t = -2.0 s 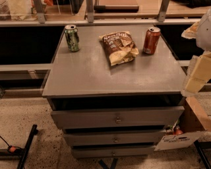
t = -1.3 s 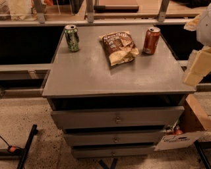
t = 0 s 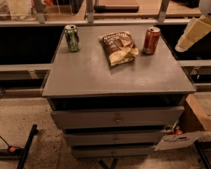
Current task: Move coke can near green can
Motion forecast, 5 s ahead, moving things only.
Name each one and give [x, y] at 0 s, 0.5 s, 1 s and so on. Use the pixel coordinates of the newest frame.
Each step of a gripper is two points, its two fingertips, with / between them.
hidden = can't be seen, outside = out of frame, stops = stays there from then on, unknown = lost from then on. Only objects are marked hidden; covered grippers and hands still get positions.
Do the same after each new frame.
red coke can: [151, 41] [151, 41] [151, 41] [151, 41] [151, 41] [151, 41] [151, 41] [151, 41] [151, 41] [152, 39] [155, 30]
robot gripper with yellow fingers: [178, 49]/[191, 21] [171, 41]/[183, 20] [162, 34]/[175, 18] [155, 30]/[167, 18] [150, 32]/[163, 22] [149, 37]/[162, 25] [145, 42]/[157, 27] [144, 43]/[154, 29] [144, 40]/[152, 32] [145, 38]/[152, 30] [147, 29]/[155, 21]

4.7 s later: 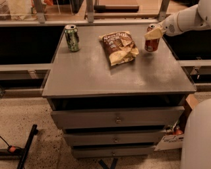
red coke can: [153, 38] [156, 26] [150, 16] [138, 11] [122, 10] [108, 14] [101, 16] [93, 22] [86, 29] [82, 34] [83, 37]
robot gripper with yellow fingers: [146, 37]/[153, 29] [148, 25]/[156, 17] [142, 15]/[150, 7] [130, 9]/[137, 1] [114, 8]/[122, 1] [100, 12]/[107, 4] [93, 15]/[101, 7] [86, 21]/[93, 12] [80, 28]/[86, 19] [76, 33]/[83, 24] [76, 36]/[83, 27]

